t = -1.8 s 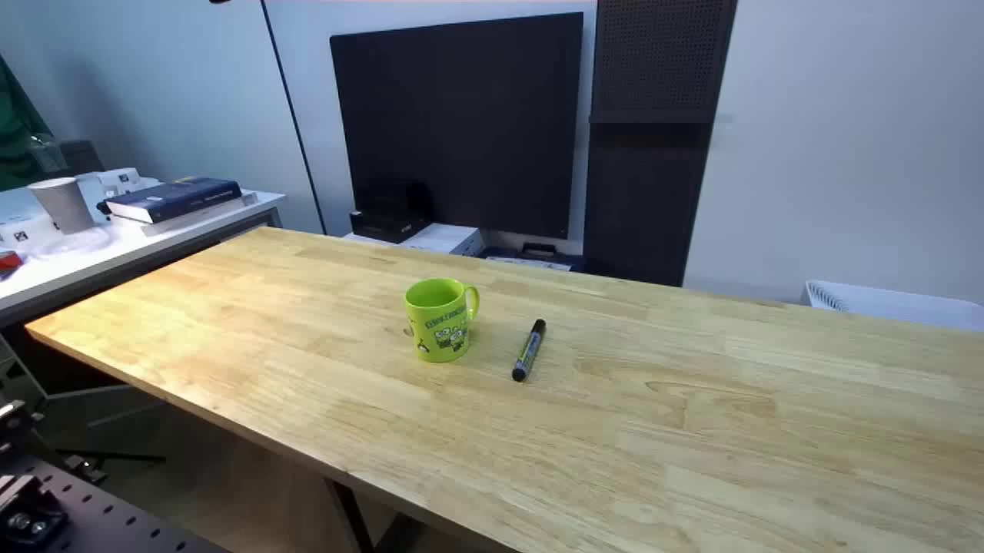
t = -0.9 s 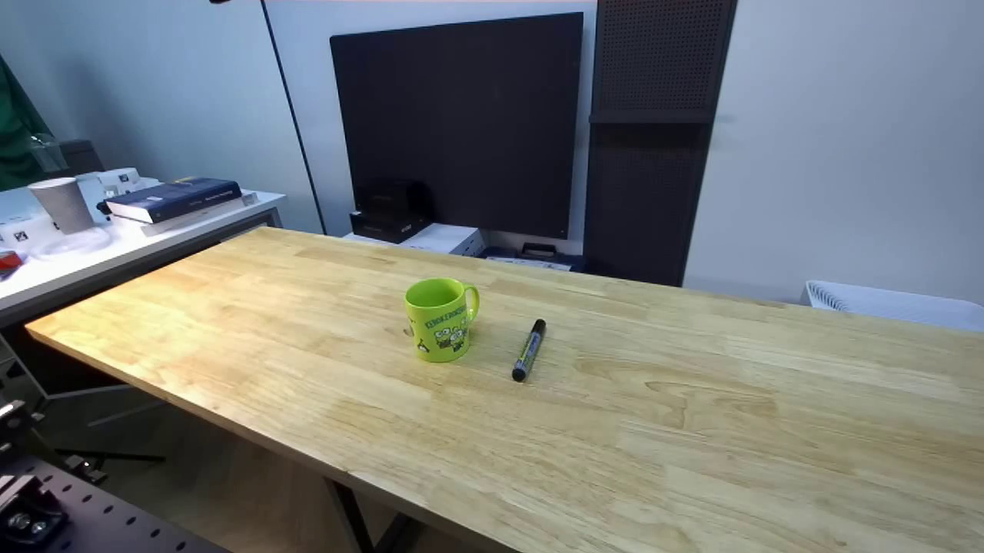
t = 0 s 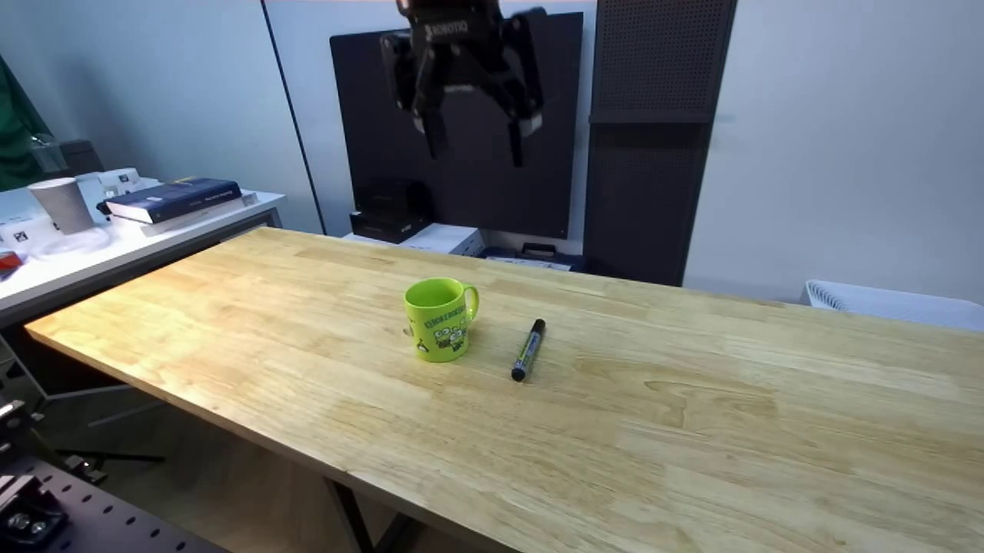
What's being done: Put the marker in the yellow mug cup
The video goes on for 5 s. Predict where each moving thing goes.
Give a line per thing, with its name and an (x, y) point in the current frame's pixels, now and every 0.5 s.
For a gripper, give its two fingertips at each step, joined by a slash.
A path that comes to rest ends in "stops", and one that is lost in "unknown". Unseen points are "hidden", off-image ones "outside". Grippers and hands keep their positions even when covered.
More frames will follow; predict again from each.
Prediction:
black marker: (529, 350) (529, 350) (529, 350) (529, 350) (529, 350) (529, 350) (529, 350) (534, 349) (540, 347) (542, 317) (472, 253)
gripper: (523, 157)/(446, 153) (536, 194)/(459, 185) (572, 238)/(497, 231) (582, 279)/(511, 271) (550, 298)/(484, 290) (544, 334)/(482, 324) (568, 361)/(505, 348) (562, 356)/(527, 352) (550, 352)/(537, 351) (553, 327)/(540, 327) (498, 256)/(483, 255)

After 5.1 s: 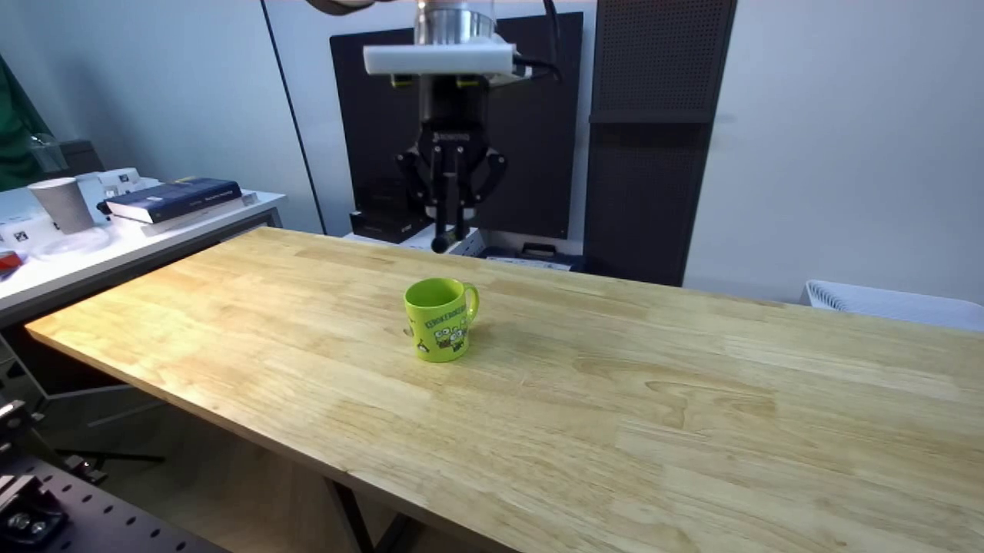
black marker: (449, 235) (399, 203) (349, 170) (364, 226) (429, 280) (430, 278) (424, 278) (423, 291) (426, 297) (432, 292) (434, 281)
gripper: (464, 241)/(448, 241) (362, 176)/(344, 173) (359, 173)/(341, 170) (371, 231)/(353, 226) (440, 284)/(424, 281) (439, 281)/(423, 278) (434, 278)/(418, 275) (431, 294)/(415, 292) (437, 306)/(422, 303) (442, 298)/(427, 295) (442, 281)/(428, 279)

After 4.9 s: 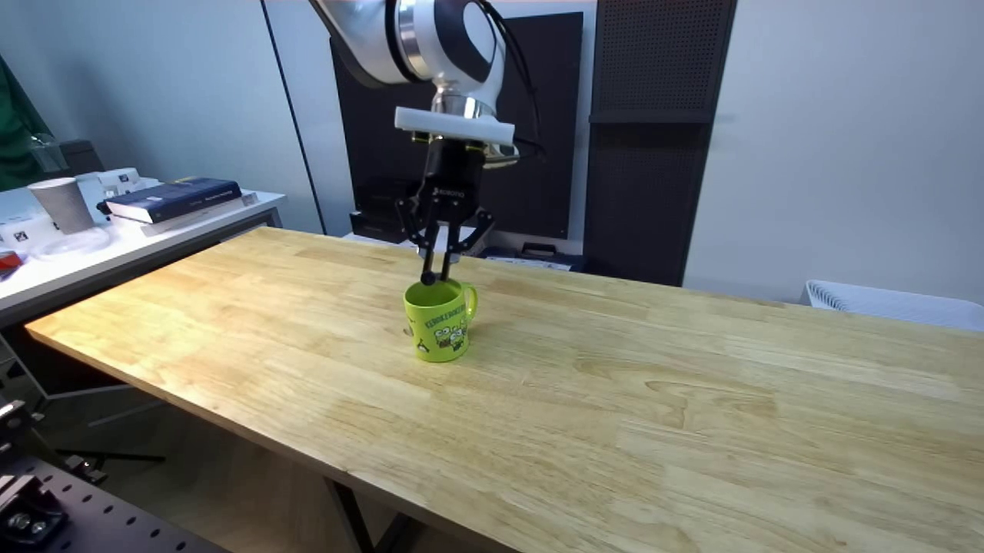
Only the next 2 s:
black marker: (435, 281) (430, 281) (427, 287) (431, 300) (435, 313)
gripper: (443, 282)/(429, 280) (438, 283)/(423, 281) (436, 289)/(421, 286) (448, 289)/(409, 281) (468, 266)/(406, 256)

